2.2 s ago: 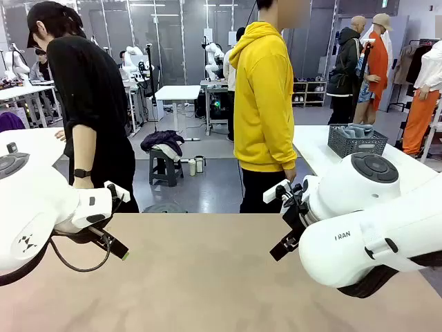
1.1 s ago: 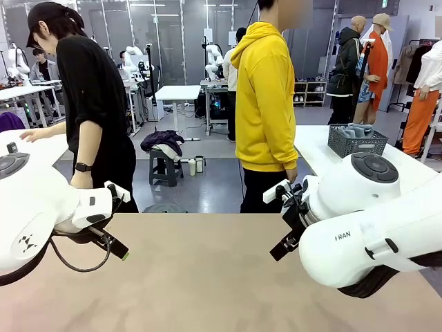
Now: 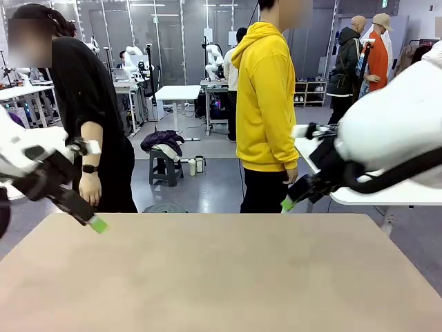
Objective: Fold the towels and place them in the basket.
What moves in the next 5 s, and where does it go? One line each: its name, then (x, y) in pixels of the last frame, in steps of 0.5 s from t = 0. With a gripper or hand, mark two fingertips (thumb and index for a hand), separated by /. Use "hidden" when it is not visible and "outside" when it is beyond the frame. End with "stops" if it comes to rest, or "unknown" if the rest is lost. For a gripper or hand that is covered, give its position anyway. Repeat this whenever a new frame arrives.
green towel: hidden (356, 138) (356, 138) (356, 138) (356, 138) (356, 138) (355, 139) (344, 122) (344, 104) (345, 97) (343, 96)
gray plastic basket: (357, 142) (357, 142) (357, 142) (357, 142) (357, 142) (357, 142) (355, 142) (344, 124) (346, 106) (349, 97) (351, 92)
gray towel: hidden (356, 134) (356, 134) (356, 134) (356, 134) (356, 134) (354, 135) (343, 119) (342, 102) (341, 97) (338, 99)
green towel: hidden (356, 140) (356, 140) (356, 140) (356, 140) (356, 140) (355, 140) (344, 123) (344, 105) (345, 98) (343, 97)
hand on the left: (294, 180)/(287, 183) (294, 180)/(285, 183) (294, 180)/(285, 183) (319, 162)/(312, 167) (344, 144)/(339, 151) (368, 129)/(365, 138) (372, 134)/(371, 144) (358, 115)/(358, 127) (356, 98)/(355, 107) (358, 92)/(360, 98) (358, 88)/(362, 93)
robot's left gripper: (100, 228)/(88, 221) (10, 202)/(18, 214) outside outside outside stops
robot's right gripper: (312, 201)/(288, 205) (370, 199)/(368, 184) (433, 206)/(439, 182) outside stops

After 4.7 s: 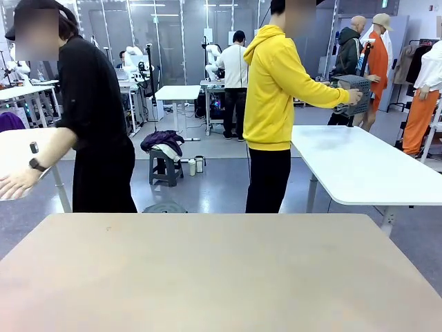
green towel: (345, 95) (341, 96) (326, 124) hidden hidden hidden hidden hidden (326, 123) (326, 120) (327, 116)
gray plastic basket: (350, 95) (351, 91) (353, 85) (350, 108) (348, 131) (383, 156) (403, 168) (406, 170) stops
gray towel: (340, 95) (336, 101) (310, 133) (310, 133) (310, 133) hidden hidden hidden (310, 133) stops
green towel: (345, 95) (341, 98) (327, 125) hidden hidden hidden hidden hidden (327, 125) stops
hand on the left: (358, 90)/(362, 95) (358, 86)/(363, 91) (360, 82)/(365, 86) (354, 103)/(358, 109) (348, 124)/(351, 133) (370, 144)/(375, 164) (363, 158)/(366, 179) (331, 168)/(329, 180) (308, 177)/(303, 183) (298, 184)/(293, 190) (288, 190)/(282, 196)
hand on the right: (325, 84)/(329, 83) (325, 82)/(330, 80) (329, 80)/(332, 75) (333, 97)/(337, 96) (336, 115)/(342, 116) (364, 133)/(372, 133) (361, 137)/(370, 138) (335, 133)/(342, 133) (321, 124)/(327, 124) (327, 110)/(332, 109) (333, 95)/(337, 93)

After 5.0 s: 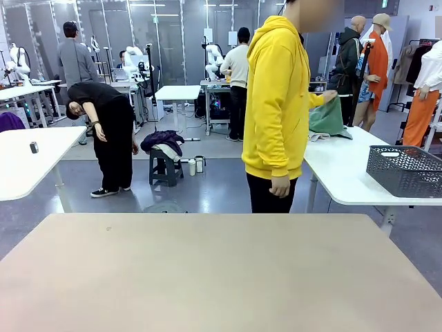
green towel: (327, 116) (345, 107) (320, 118) (280, 149) (218, 172) (211, 178) (208, 180) (207, 203) (207, 260) (207, 271) (207, 271)
hand on the left: (288, 190)/(282, 196) (309, 159)/(306, 165) (310, 128)/(307, 137) (271, 124)/(267, 135) (195, 143)/(191, 149) (173, 151)/(171, 158) (147, 121)/(147, 130) (138, 132)/(140, 144) (155, 208)/(159, 220) (158, 221)/(160, 234) (188, 201)/(193, 209)
hand on the right: (333, 95)/(337, 93) (347, 76)/(352, 73) (327, 83)/(328, 85) (295, 111)/(291, 119) (257, 134)/(254, 142) (242, 147)/(234, 156) (266, 121)/(257, 128) (275, 134)/(268, 142) (262, 207)/(261, 220) (256, 217)/(262, 231) (273, 190)/(277, 200)

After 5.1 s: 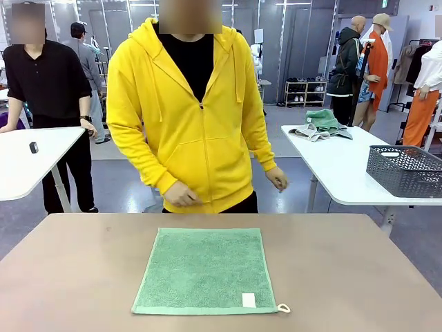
gray towel: (310, 133) (310, 133) (310, 133) (310, 133) (310, 132) (312, 130) (314, 128) (314, 129) (318, 130) (347, 116) hidden
hand on the left: (195, 196)/(201, 203) (230, 192)/(231, 200) (267, 194)/(263, 201) (296, 196)/(289, 202) (311, 192)/(302, 196) (318, 166)/(311, 171) (325, 139)/(321, 146) (328, 122)/(326, 130) (333, 117)/(331, 124) (370, 90)/(370, 96) outside
hand on the right: (277, 184)/(281, 192) (269, 176)/(271, 185) outside outside outside outside outside (312, 107)/(317, 106) (320, 107)/(325, 106) (342, 85)/(347, 85) outside
robot's left gripper: outside outside outside outside outside (19, 262)/(35, 224) (56, 282)/(70, 245) (61, 281)/(73, 245) (62, 282)/(75, 246) (80, 296)/(93, 260) (106, 312)/(117, 277)
robot's right gripper: outside outside outside (441, 183)/outside (398, 180)/(397, 197) (345, 202)/(351, 236) (328, 234)/(335, 271) (326, 235)/(332, 272) (326, 235)/(333, 271) (317, 251)/(326, 287) (302, 274)/(311, 310)

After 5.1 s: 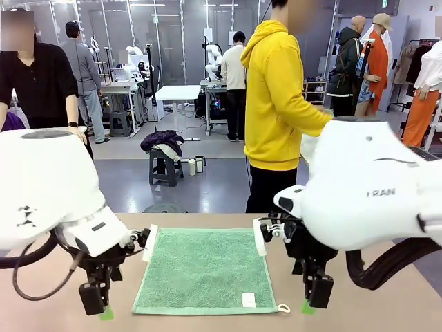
gray towel: hidden hidden (334, 147) (333, 148) (333, 149) (332, 144) (330, 137) (331, 141) (333, 148) (331, 149) (333, 153)
hand on the left: outside (325, 140)/(327, 146) (358, 142)/(355, 151) (361, 146)/(359, 154) (363, 149)/(363, 157) (342, 155)/(340, 162) (315, 160)/(310, 166) outside outside (316, 166)/(311, 172) (333, 150)/(335, 159)
hand on the right: outside (308, 122)/(311, 120) outside outside outside outside (328, 118)/(335, 122) (332, 131)/(340, 133) (336, 149)/(346, 148) (333, 151)/(343, 150) (333, 145)/(340, 145)
robot's left gripper: (109, 316)/(120, 280) (122, 326)/(133, 290) (129, 325)/(139, 291) (129, 322)/(141, 289) (131, 327)/(142, 294) outside/(143, 300) outside/(145, 300) (137, 329)/(145, 306) (140, 321)/(144, 309) (142, 318)/(143, 314) (143, 314)/(143, 314)
robot's right gripper: (298, 277)/(307, 314) (285, 296)/outside (278, 304)/outside (270, 298)/outside (269, 302)/outside (269, 303)/outside (267, 304)/outside (265, 301)/(268, 329) (265, 304)/(267, 323) (266, 311)/(266, 314) (266, 309)/(266, 310)

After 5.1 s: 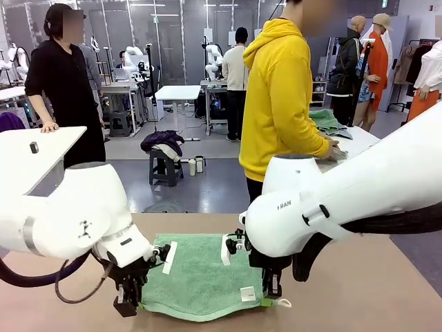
green towel: (204, 276) (200, 276) (201, 276) (201, 275) (202, 273) (202, 268) (202, 264) stops
gray towel: (334, 154) hidden hidden hidden (352, 181) stops
hand on the left: (338, 146)/(340, 156) outside outside outside outside (300, 181)/(291, 186) (306, 175)/(298, 180) outside outside outside (374, 84)/(377, 89)
hand on the right: (333, 144)/(339, 143) outside outside (314, 123)/(320, 124) outside outside (321, 94)/(325, 92) (316, 102)/(320, 101) (307, 113)/(311, 111) outside (340, 85)/(346, 83)
robot's left gripper: (142, 312)/(142, 312) (127, 311)/(127, 311) (131, 302)/(131, 302) (133, 297)/(133, 297) (150, 262)/(150, 262) (156, 249)/(156, 249) (155, 247)/(155, 247) (152, 246)/(152, 246) (153, 246)/(153, 246) (159, 244)/(158, 234) (159, 244)/(159, 234)
robot's right gripper: (265, 305)/(266, 307) (266, 298)/(266, 299) (266, 294)/(266, 295) (263, 288)/(263, 289) (247, 255)/(247, 256) (249, 249)/(249, 249) (251, 244)/(251, 245) (251, 243)/(251, 244) (251, 244)/(250, 244) (249, 240)/(245, 246) (249, 231)/(242, 242)

